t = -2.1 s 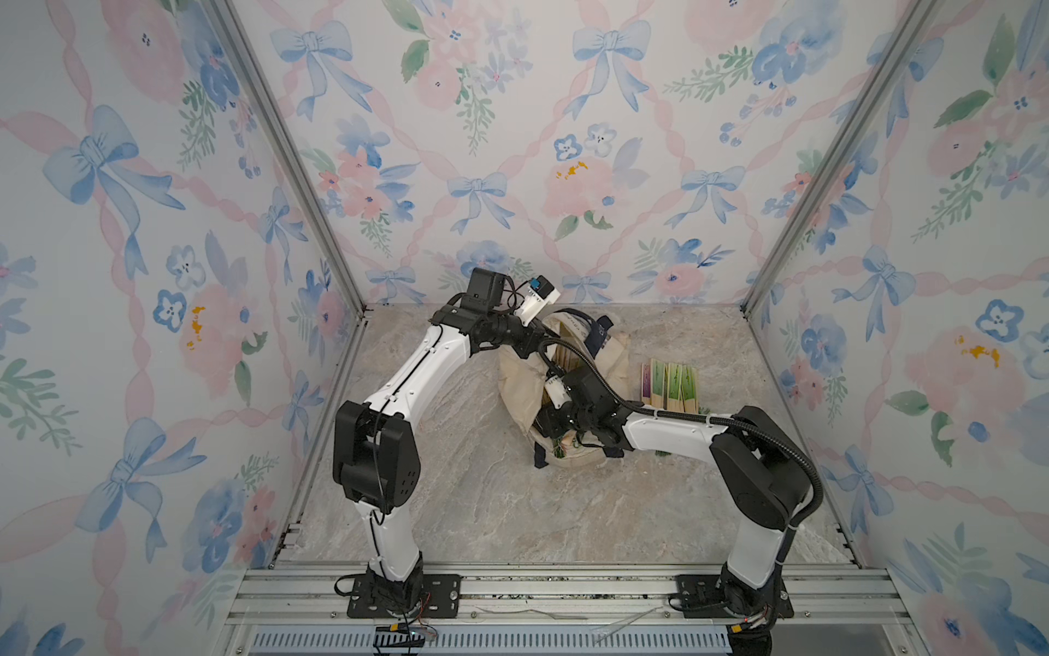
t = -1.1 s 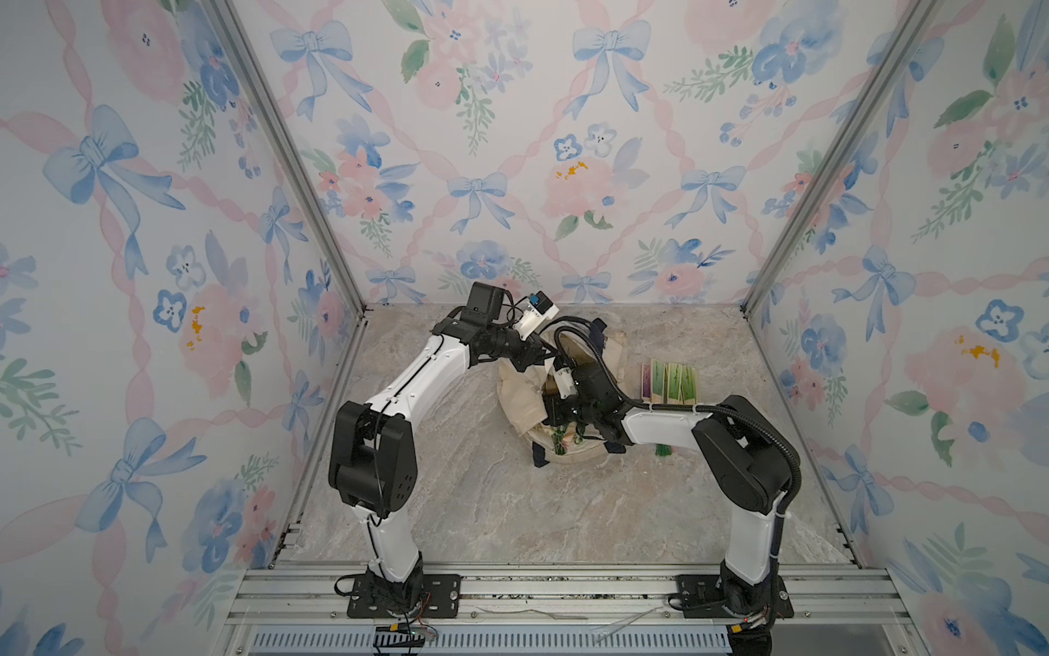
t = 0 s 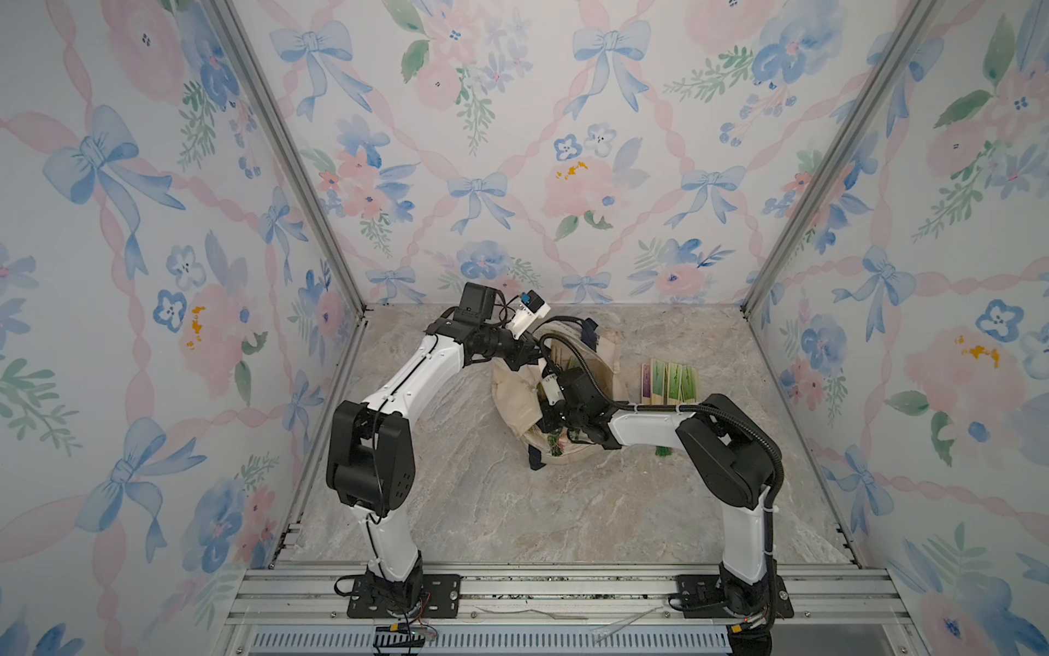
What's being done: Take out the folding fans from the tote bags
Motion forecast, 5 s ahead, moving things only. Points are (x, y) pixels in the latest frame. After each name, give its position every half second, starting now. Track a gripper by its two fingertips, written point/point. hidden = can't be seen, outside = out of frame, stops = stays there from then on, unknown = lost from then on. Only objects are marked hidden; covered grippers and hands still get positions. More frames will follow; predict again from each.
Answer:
green folding fan: (551, 399) (551, 399) (549, 399) (549, 400) (549, 401) (552, 402) (568, 401) (591, 400) (628, 398) (664, 397) (664, 397)
robot's right gripper: (525, 412)/(533, 409) (526, 417)/(532, 414) (525, 413)/(527, 413) (534, 420)/(535, 420) (546, 420)/(547, 419) (556, 412)/(557, 411) (583, 443)/(584, 442) (618, 416)/(619, 415) (668, 386)/(670, 386) (657, 400)/(671, 404) (662, 384)/(684, 384)

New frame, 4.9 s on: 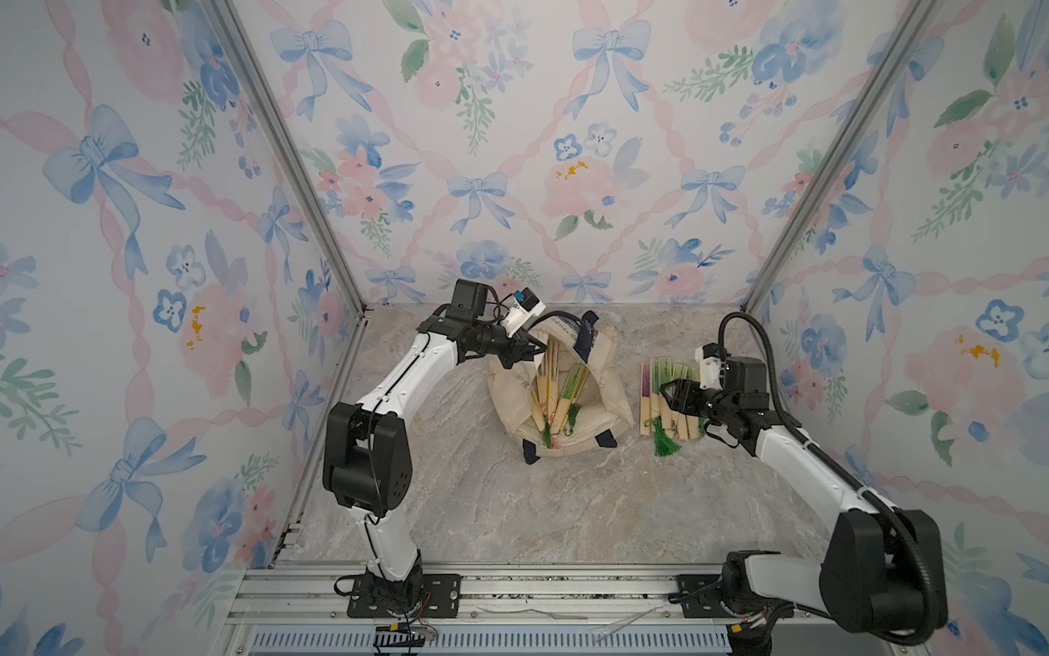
robot's right gripper: (662, 389)/(683, 393) (608, 421)/(626, 406) (541, 443)/(561, 428) (526, 413)/(547, 403) (523, 411)/(543, 404) (518, 409)/(537, 403) (515, 412)/(526, 408) (508, 417)/(519, 413) (507, 419)/(515, 416) (516, 420)/(521, 418) (515, 426)/(522, 421)

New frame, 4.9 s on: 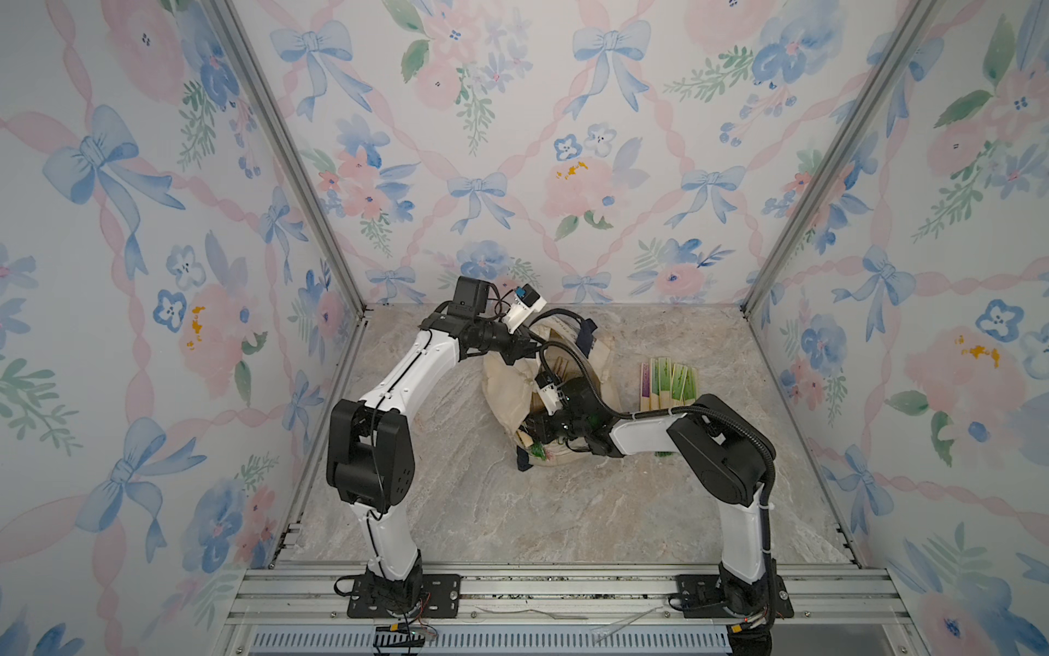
green bamboo folding fan: (534, 402) (534, 403) (534, 403) (534, 407) (532, 413) (533, 420) (543, 429) (553, 439) (581, 431) (635, 399) (653, 386)
robot's right gripper: (515, 425)/(522, 421) (512, 429)/(520, 424) (513, 430)/(522, 427) (515, 429)/(522, 426) (525, 429)/(528, 429) (538, 433)/(540, 433) (548, 439)/(549, 438) (568, 457)/(570, 456) (596, 459)/(597, 458) (646, 434)/(648, 433) (671, 385)/(673, 385)

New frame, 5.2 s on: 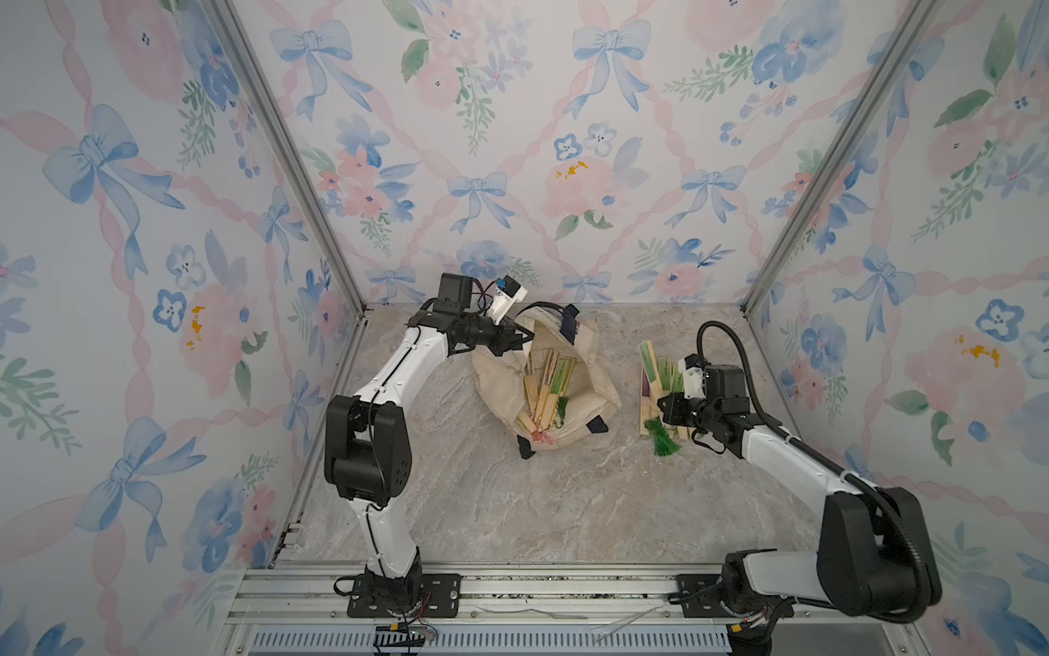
robot's right gripper: (660, 403)/(662, 403) (656, 395)/(674, 400) (653, 377)/(671, 376) (562, 431)/(579, 417) (524, 430)/(541, 421) (518, 407)/(534, 403) (512, 410)/(528, 405) (510, 410)/(525, 404) (517, 411)/(522, 409) (526, 421)/(528, 420) (538, 419)/(540, 418)

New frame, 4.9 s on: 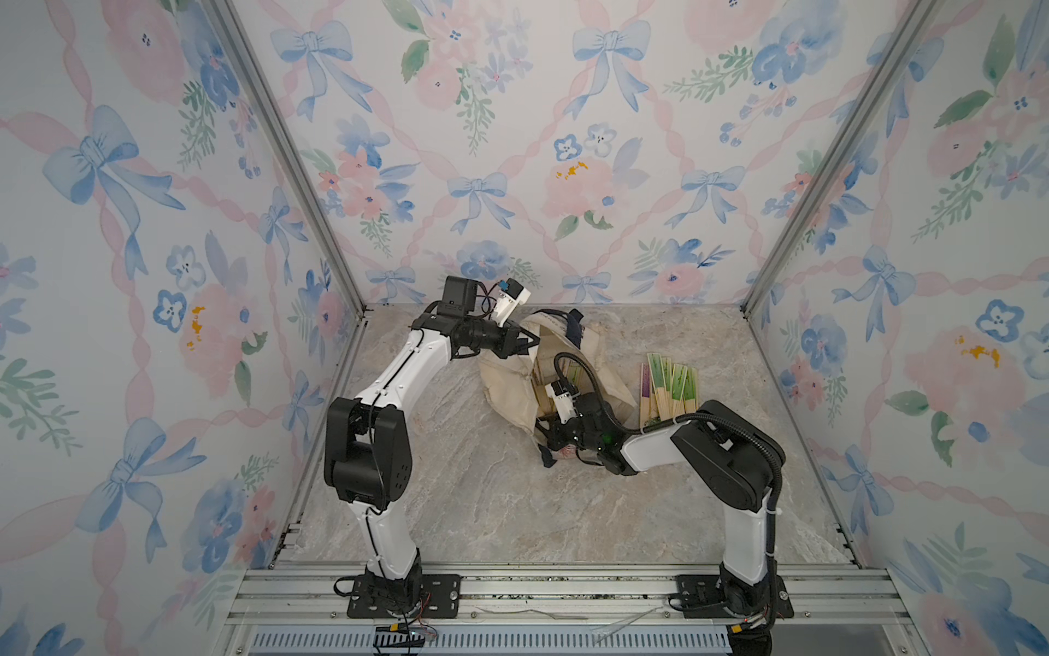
purple folding fan: (544, 399) (543, 395) (560, 408) (588, 400) (670, 356) (675, 394) stops
robot's right gripper: (535, 420)/(537, 420) (546, 413)/(548, 412) (573, 438)/(575, 437) (590, 436)/(592, 434) (665, 385)/(667, 385) (672, 399)/(675, 399) (666, 396)/(691, 403) (667, 374)/(691, 372) (571, 417)/(594, 403) (530, 409)/(555, 399) (526, 399)/(549, 392)

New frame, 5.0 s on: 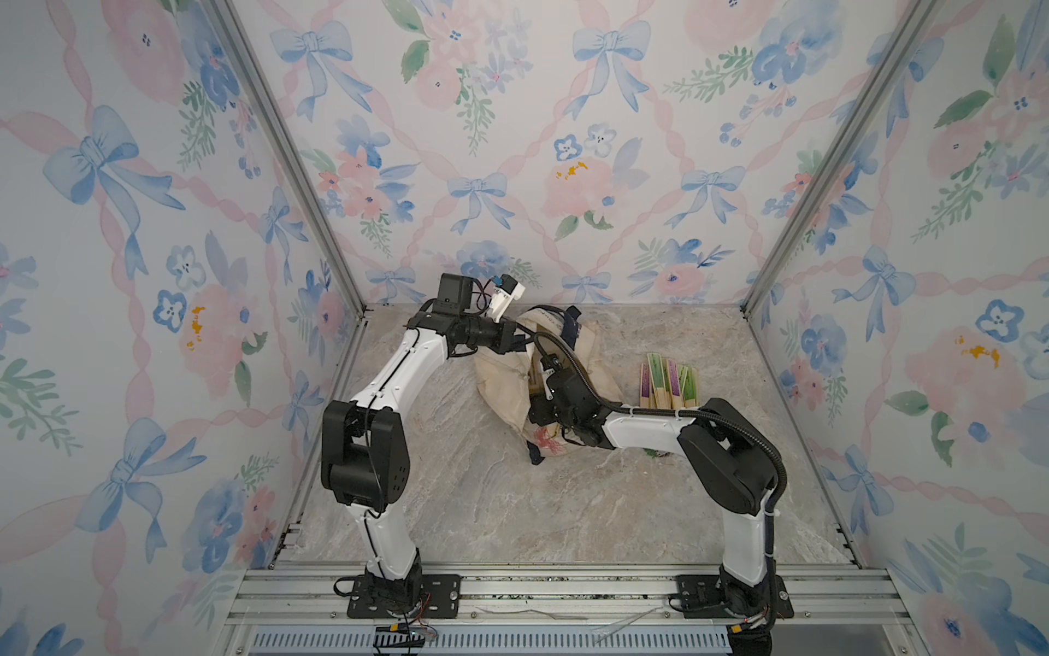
pale pink folding fan: (534, 395) (536, 395) (537, 395) (543, 395) (546, 394) (546, 387) (549, 380) (564, 387) (589, 383) (663, 375) (682, 390)
robot's right gripper: (526, 399)/(549, 392) (522, 387)/(545, 382) (522, 390)/(542, 386) (530, 395)/(537, 394) (534, 400)/(540, 398) (534, 389)/(540, 387) (544, 387)/(549, 385) (557, 396)/(563, 393) (580, 395)/(586, 390) (657, 381)/(665, 380) (673, 387)/(682, 388)

